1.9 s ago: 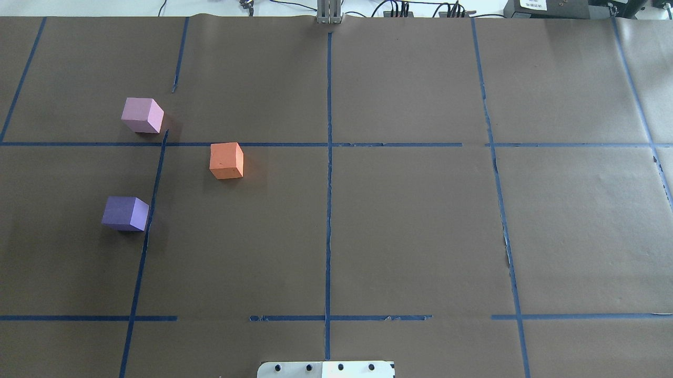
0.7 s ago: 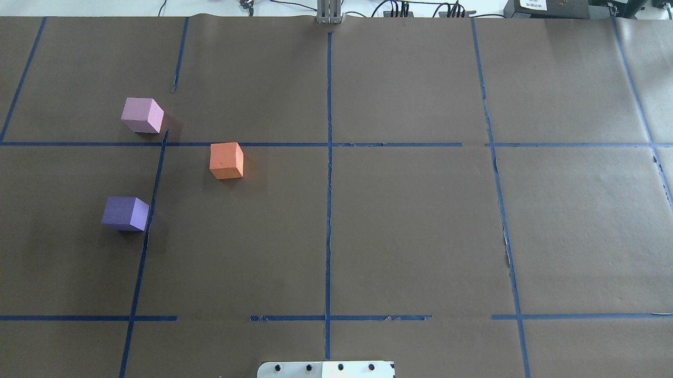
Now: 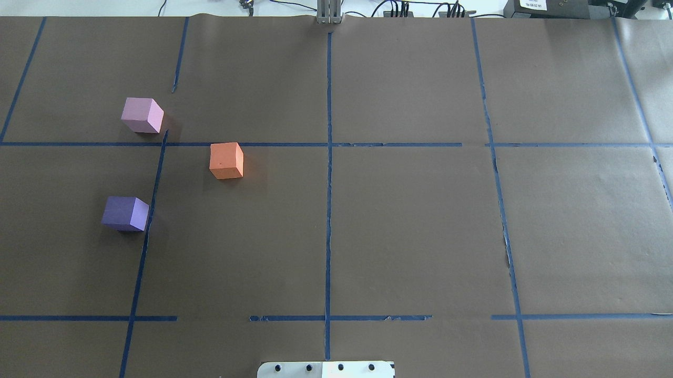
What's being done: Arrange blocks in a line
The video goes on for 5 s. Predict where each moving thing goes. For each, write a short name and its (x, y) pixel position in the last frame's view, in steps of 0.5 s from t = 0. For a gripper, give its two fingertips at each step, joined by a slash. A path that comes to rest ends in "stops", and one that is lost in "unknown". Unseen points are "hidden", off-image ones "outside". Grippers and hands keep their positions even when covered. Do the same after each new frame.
orange block: (226, 161) (226, 161) (226, 161) (226, 161) (226, 161) (226, 161) (226, 161) (226, 160) (215, 148) (158, 132) (122, 144)
robot's left gripper: outside (55, 95)/(95, 95) (154, 115)/(193, 116) (189, 131)/(229, 130) (199, 150)/(238, 147) (205, 159)/(243, 154) (208, 162)/(243, 158) (212, 162)/(241, 159) (208, 140)/(230, 137) (149, 128)/(173, 127) (111, 144)/(134, 144)

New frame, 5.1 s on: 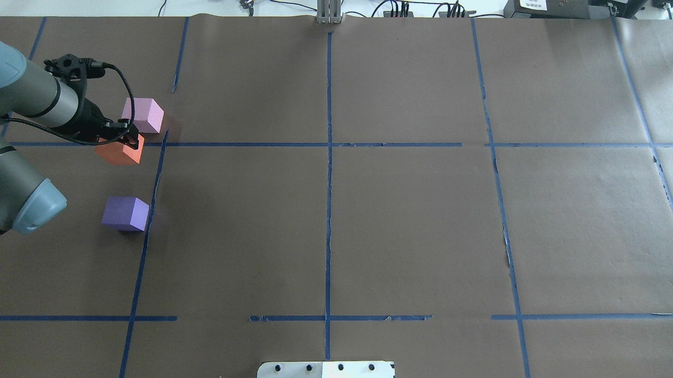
orange block: (120, 146) (122, 149) (126, 154) (139, 158) (136, 159) stops
robot's left gripper: (111, 145)/(134, 145) (113, 149)/(135, 148) (118, 153)/(139, 152) (131, 158)/(152, 156) (130, 159)/(150, 158) (126, 162)/(146, 160) (125, 162)/(146, 160) (115, 161)/(151, 158) (104, 156)/(140, 154) (62, 125)/(104, 120) (18, 102)/(61, 105)

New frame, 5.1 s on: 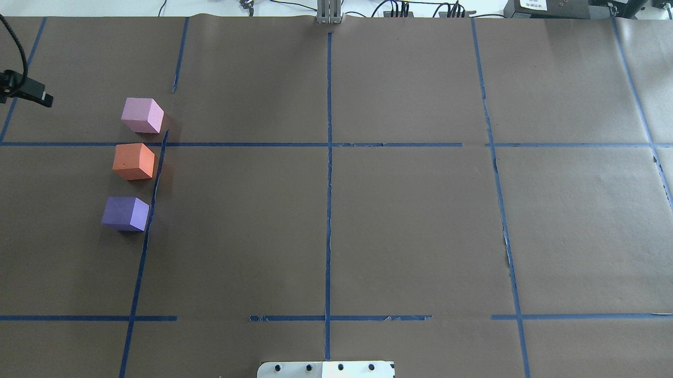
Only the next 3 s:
robot's left gripper: (4, 97)/(47, 102) outside outside outside outside outside outside

